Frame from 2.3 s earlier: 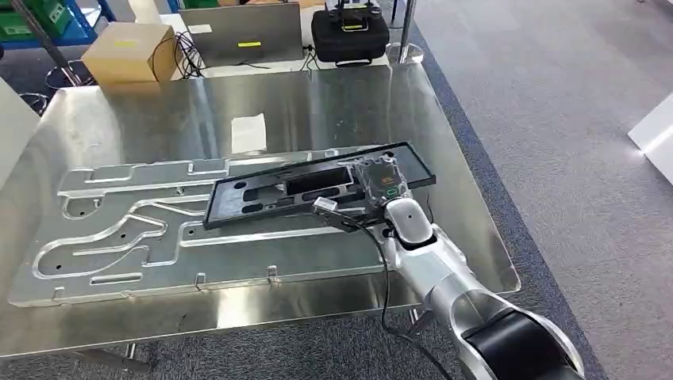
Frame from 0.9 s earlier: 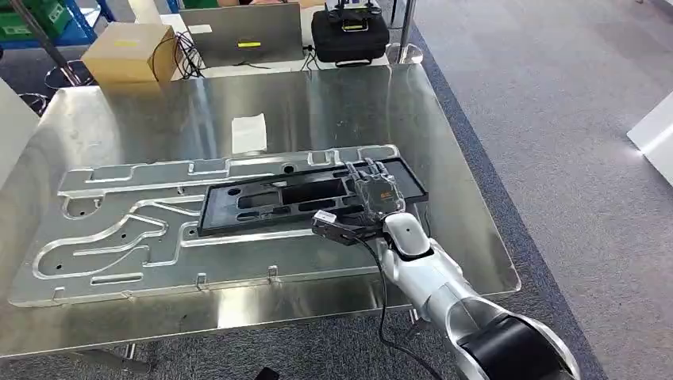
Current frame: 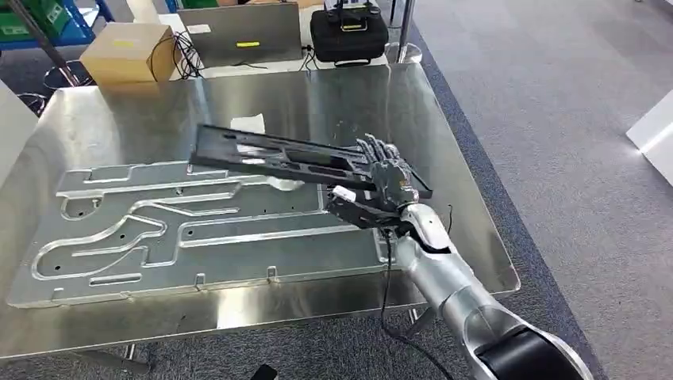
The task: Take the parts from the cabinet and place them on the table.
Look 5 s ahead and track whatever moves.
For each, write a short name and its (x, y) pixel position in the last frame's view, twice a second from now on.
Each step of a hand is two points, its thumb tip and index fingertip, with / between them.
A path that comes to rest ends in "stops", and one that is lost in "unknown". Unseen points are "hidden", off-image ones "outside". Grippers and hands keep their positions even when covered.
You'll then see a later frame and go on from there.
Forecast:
black plastic license plate holder: (306, 162) (294, 198) (294, 198) (294, 198) (287, 200) (275, 186) (275, 159) (274, 131) (289, 111) (287, 91) (305, 67)
right robot hand: (350, 176)/(357, 140) (360, 169)/(366, 100) (361, 171)/(366, 104) (363, 176)/(367, 111) (364, 253)/(376, 172) (365, 287)/(377, 206) (363, 302)/(375, 229) (358, 315)/(368, 251) (361, 327)/(371, 274) (383, 342)/(395, 304) (401, 367)/(414, 337)

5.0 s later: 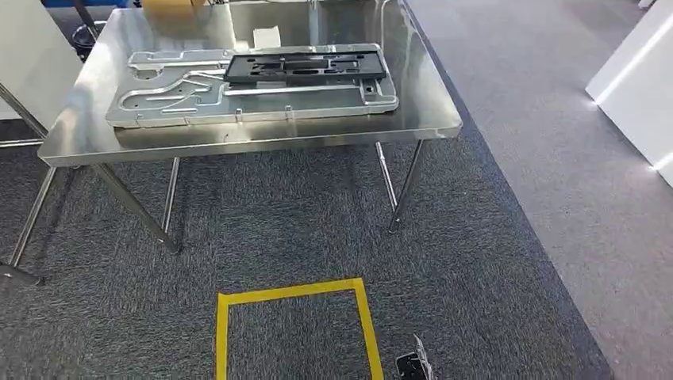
black plastic license plate holder: (305, 67) (298, 54) (314, 38) (301, 25) (317, 14) (346, 8) (376, 3) (434, 7) (506, 22) (568, 33) hidden
robot's right hand: (402, 355) outside outside outside outside outside outside outside outside outside outside

